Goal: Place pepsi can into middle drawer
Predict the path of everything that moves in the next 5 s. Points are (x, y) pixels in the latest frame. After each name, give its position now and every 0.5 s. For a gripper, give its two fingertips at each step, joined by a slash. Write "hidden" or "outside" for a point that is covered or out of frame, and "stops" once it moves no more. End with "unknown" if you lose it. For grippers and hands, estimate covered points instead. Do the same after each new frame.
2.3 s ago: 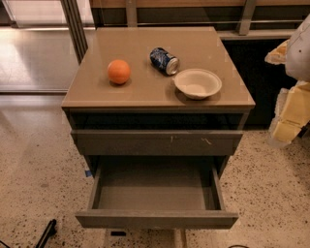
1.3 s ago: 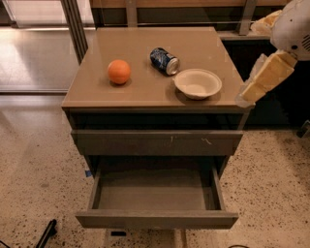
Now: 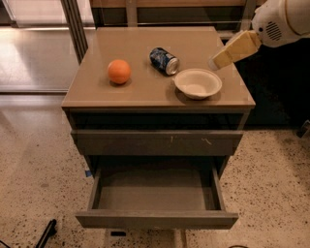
robot gripper with yellow fingers: (212, 65)/(230, 43) (203, 55)/(220, 36) (195, 45)/(211, 29) (187, 38)/(202, 24) (178, 36)/(195, 23) (169, 34)/(187, 22) (162, 35)/(180, 24) (157, 39)/(175, 28) (154, 46)/(172, 35) (150, 54)/(169, 43) (148, 63)/(167, 50)

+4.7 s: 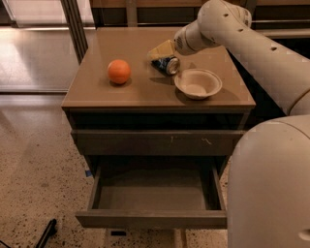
blue pepsi can: (164, 61) (164, 61) (164, 61) (164, 61) (164, 61) (163, 61) (163, 58) (170, 48) (178, 38) (186, 32) (195, 35)
robot gripper with yellow fingers: (149, 57)/(168, 45) (148, 65)/(167, 52) (150, 68)/(167, 54) (153, 68)/(168, 56) (158, 67)/(168, 57) (157, 68)/(167, 58) (157, 64)/(168, 54) (165, 54)/(174, 45) (173, 46)/(182, 35) (181, 42)/(189, 30) (188, 45)/(196, 31)

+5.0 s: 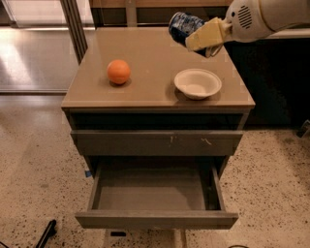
blue pepsi can: (195, 35) (190, 33) (197, 41) (198, 88) (197, 114) (196, 129) (196, 139) (199, 168) (200, 184) (186, 187) (173, 191)
robot gripper with yellow fingers: (188, 45)/(196, 31) (183, 43)/(192, 30) (186, 53)/(199, 36) (186, 97)/(198, 83) (186, 122)/(197, 110) (186, 136)/(197, 125) (186, 148)/(197, 137) (189, 175)/(200, 165) (189, 188)/(201, 180) (177, 191)/(189, 184) (164, 193)/(176, 187)

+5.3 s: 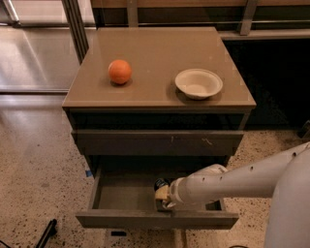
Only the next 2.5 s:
blue pepsi can: (164, 194) (164, 190) (164, 188) (163, 186) (165, 186) (166, 187)
robot gripper with yellow fingers: (156, 195)/(168, 189) (156, 193)/(168, 186) (156, 191)/(168, 184) (156, 189)/(168, 183) (158, 189)/(171, 182) (159, 190)/(173, 181)

